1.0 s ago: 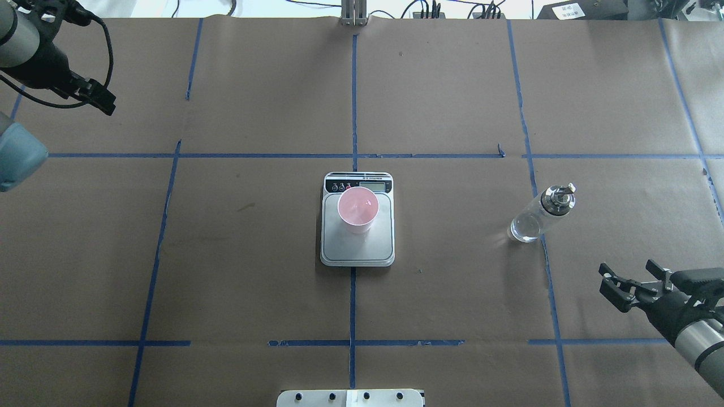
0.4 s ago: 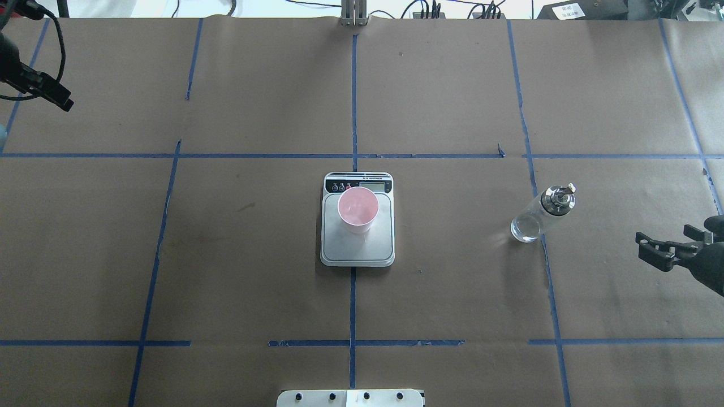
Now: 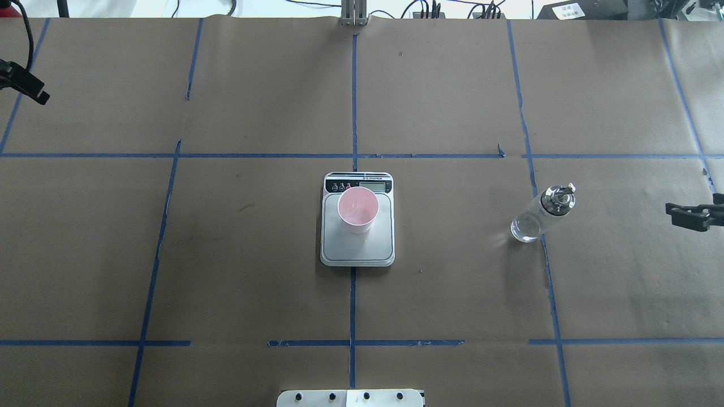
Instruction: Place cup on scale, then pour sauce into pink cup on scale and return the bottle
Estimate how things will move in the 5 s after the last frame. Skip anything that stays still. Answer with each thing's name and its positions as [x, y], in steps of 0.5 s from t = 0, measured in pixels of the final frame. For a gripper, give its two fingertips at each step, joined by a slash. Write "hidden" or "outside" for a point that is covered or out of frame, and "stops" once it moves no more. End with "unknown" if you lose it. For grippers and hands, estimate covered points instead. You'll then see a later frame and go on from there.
robot's left gripper: outside/[38, 99] outside outside outside outside outside outside outside stops
robot's right gripper: [678, 204]/[723, 194] outside outside outside outside outside outside outside outside outside outside

